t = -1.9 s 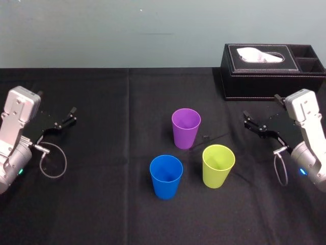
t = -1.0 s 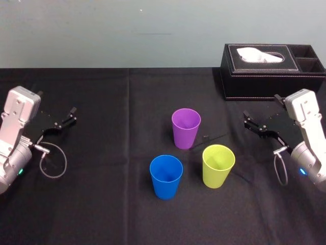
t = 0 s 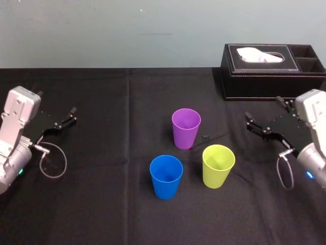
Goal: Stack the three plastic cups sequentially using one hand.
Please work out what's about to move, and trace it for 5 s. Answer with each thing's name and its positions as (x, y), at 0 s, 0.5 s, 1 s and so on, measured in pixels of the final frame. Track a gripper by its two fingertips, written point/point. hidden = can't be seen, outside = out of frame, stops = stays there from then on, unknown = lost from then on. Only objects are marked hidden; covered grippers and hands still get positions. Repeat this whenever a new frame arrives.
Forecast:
robot's right gripper: (247, 114)/(275, 100) (256, 123)/(282, 109) (257, 150)/(278, 129) (243, 183)/(259, 157) (234, 188)/(248, 162) (224, 186)/(238, 160) (211, 175)/(226, 150) (204, 176)/(219, 151) (206, 173)/(217, 154) stops

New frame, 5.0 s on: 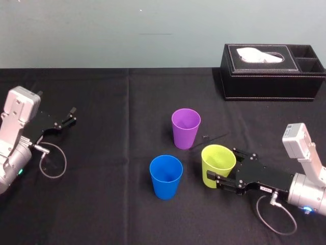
lime green plastic cup: (218, 165) (220, 149) (220, 116) (207, 101) (196, 100) (190, 103) (186, 107) (186, 109) (185, 124) stops
robot's right gripper: (207, 172)/(217, 154) (208, 156)/(220, 136) (207, 122)/(220, 103) (195, 106)/(208, 89) (184, 105)/(198, 89) (178, 108)/(191, 92) (175, 113)/(188, 98) (175, 115)/(188, 100) (173, 118)/(191, 97) (174, 118)/(191, 96) (185, 139)/(199, 111)

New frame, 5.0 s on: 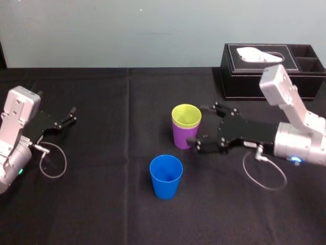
blue plastic cup: (166, 176) (166, 176) (166, 176) (166, 176) (166, 176) (161, 176) (161, 176) (161, 175) (161, 175) (164, 168) (169, 149)
robot's right gripper: (185, 139)/(199, 111) (191, 173)/(200, 142) (183, 189)/(191, 158) (177, 189)/(185, 160) (169, 187)/(176, 158) (159, 187)/(166, 158) (157, 188)/(164, 159) (158, 184)/(163, 162) (158, 183)/(163, 162) (158, 182)/(163, 160) (163, 157)/(169, 136)

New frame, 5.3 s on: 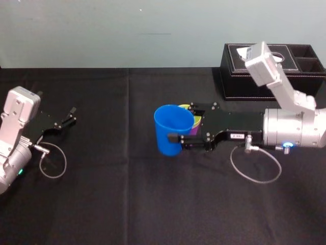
blue plastic cup: (173, 129) (184, 109) (190, 104) (191, 101) (190, 102) (189, 103) (188, 109) (187, 116) (186, 120) stops
robot's right gripper: (167, 136)/(174, 115) (178, 115)/(186, 95) (183, 109)/(192, 92) (184, 105)/(193, 89) (183, 105)/(193, 89) (182, 107)/(192, 91) (182, 110)/(191, 94) (180, 112)/(193, 92) (180, 113)/(194, 91) (187, 103)/(203, 81) (220, 89)/(242, 70)

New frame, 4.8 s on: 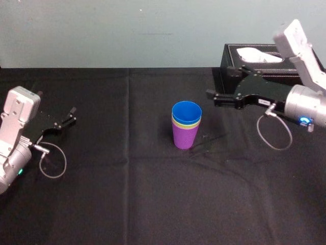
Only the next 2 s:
robot's right gripper: (205, 93)/(225, 72) (232, 91)/(255, 74) (240, 101)/(263, 85) (241, 109)/(265, 94) (241, 109)/(264, 93)

